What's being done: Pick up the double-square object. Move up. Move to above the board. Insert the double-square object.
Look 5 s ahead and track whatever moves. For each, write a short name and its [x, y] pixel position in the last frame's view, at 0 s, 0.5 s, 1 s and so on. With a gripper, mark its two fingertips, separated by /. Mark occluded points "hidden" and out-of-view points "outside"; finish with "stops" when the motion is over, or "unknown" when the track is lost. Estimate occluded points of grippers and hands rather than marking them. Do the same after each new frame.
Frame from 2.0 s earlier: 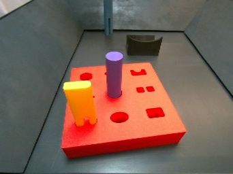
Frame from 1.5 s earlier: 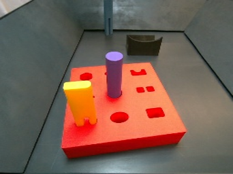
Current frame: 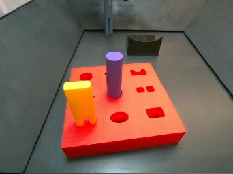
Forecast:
blue double-square peg: [108, 17] [108, 17] [108, 17] [108, 17] [108, 17] [108, 17] [109, 16] [111, 10] [112, 6] hidden hidden
gripper: [126, 2]/[111, 6] [121, 5]/[107, 8] [117, 9]/[103, 12] [116, 10]/[102, 13] [112, 11]/[105, 12] [112, 9]/[106, 11] [112, 9]/[106, 10] outside outside outside outside

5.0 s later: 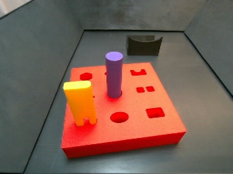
blue double-square peg: hidden hidden hidden hidden [113, 4] [117, 6] [127, 9] [145, 14] [153, 26] [154, 37] [153, 47]
gripper: outside outside outside outside outside outside outside outside [171, 3]/[148, 4] [164, 21]/[144, 21] [162, 39]/[144, 40]

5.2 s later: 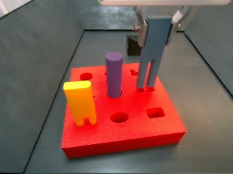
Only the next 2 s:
blue double-square peg: [153, 51] [152, 54] [152, 58] [150, 61] [147, 68]
red board with holes: [120, 108] [120, 108] [120, 108] [118, 108] [115, 109]
yellow two-pronged peg: [81, 102] [81, 102] [81, 102] [79, 103] [75, 103]
gripper: [163, 44]/[145, 45] [171, 50]/[154, 51] [167, 51]/[149, 51] [159, 55]/[142, 56] [155, 67]/[139, 68]

